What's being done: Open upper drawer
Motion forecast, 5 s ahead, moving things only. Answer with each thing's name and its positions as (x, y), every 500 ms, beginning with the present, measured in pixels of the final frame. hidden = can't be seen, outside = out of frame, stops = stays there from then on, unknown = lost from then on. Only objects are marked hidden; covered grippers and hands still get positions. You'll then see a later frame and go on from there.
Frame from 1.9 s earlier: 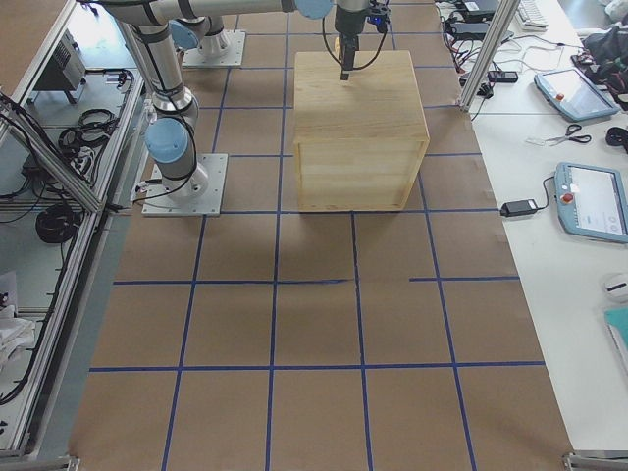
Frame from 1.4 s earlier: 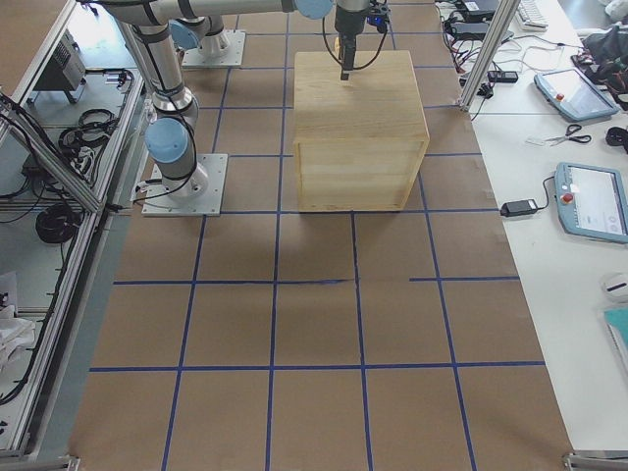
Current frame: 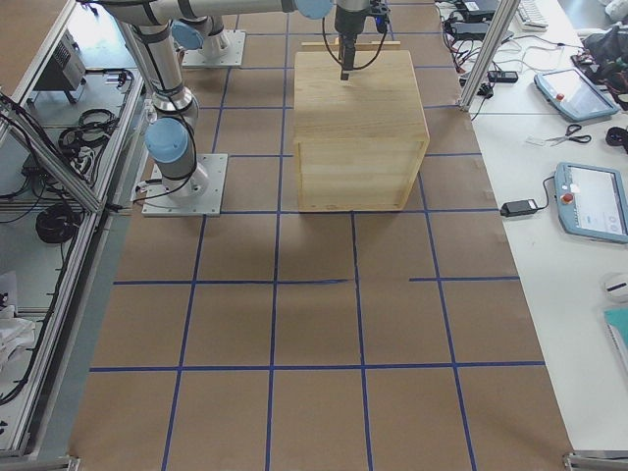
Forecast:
wooden upper drawer: (353, 85) (353, 80) (353, 75) (352, 69) (352, 65) (351, 61) stops

